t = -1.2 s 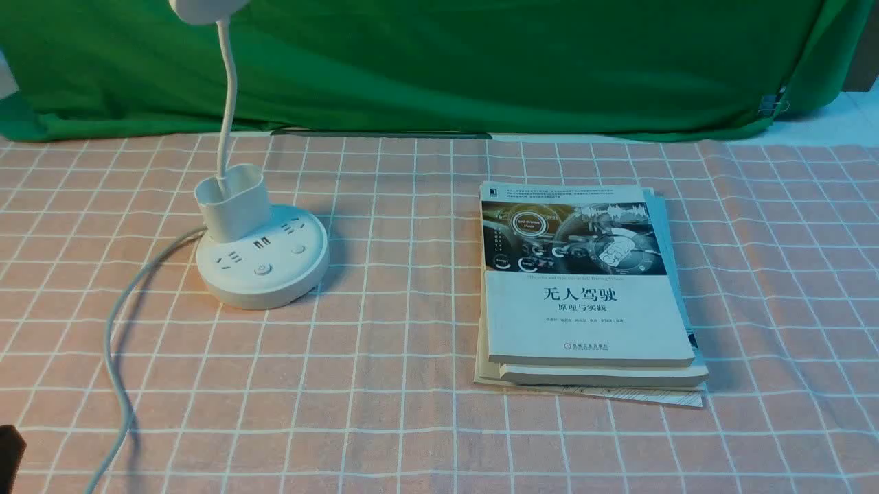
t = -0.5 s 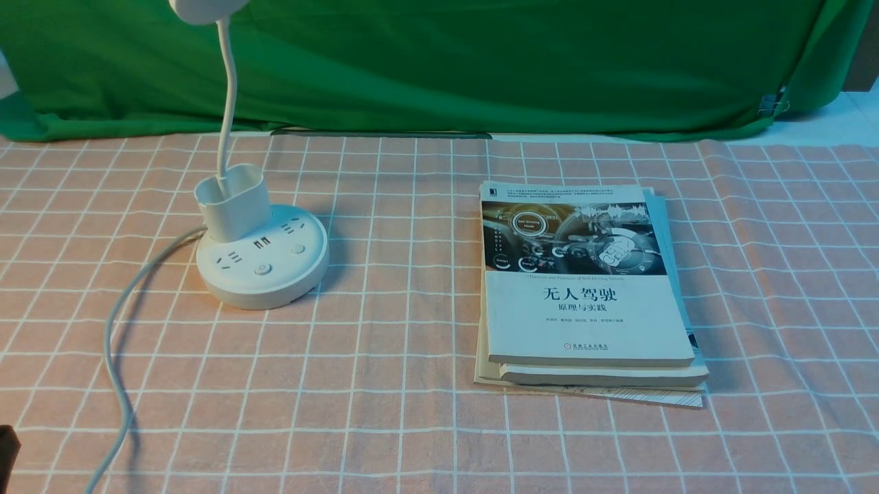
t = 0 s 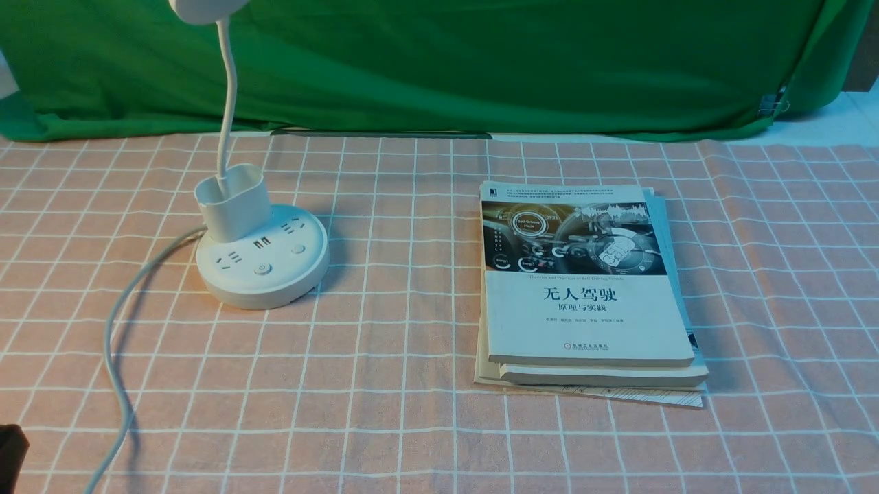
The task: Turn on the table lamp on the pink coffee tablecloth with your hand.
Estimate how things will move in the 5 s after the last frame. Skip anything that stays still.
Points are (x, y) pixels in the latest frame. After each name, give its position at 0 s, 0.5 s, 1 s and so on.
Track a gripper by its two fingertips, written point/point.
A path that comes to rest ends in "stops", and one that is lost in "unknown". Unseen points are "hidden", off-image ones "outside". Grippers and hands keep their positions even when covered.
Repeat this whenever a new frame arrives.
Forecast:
robot's left gripper: outside outside outside (207, 296)/(210, 296) (293, 225)/(295, 225) (300, 240)/(302, 240) (300, 256)/(302, 256) (303, 191)/(306, 191) (308, 233)/(310, 233) (312, 234)/(314, 234) (384, 290)/(386, 291)

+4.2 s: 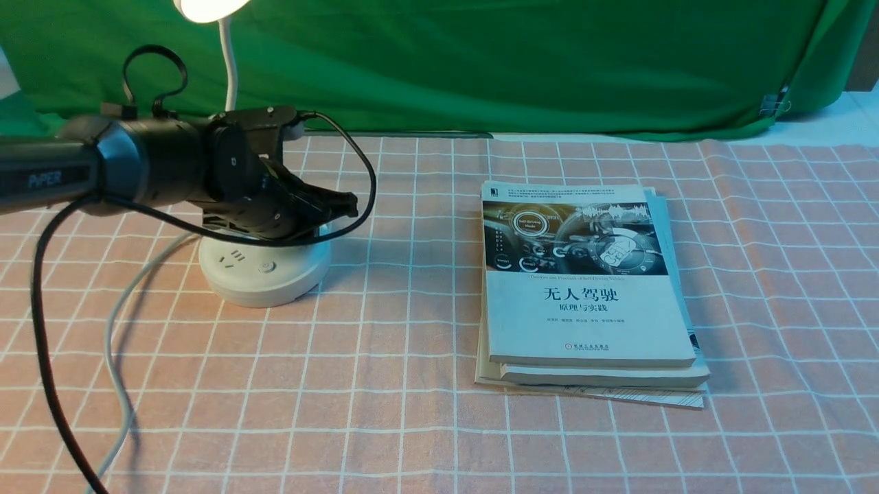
robot's left gripper: (312, 237)/(314, 237) (332, 212)/(334, 212) (384, 302)/(387, 304) (290, 289)/(293, 291) (103, 342)/(106, 344) outside outside/(0, 447) stops

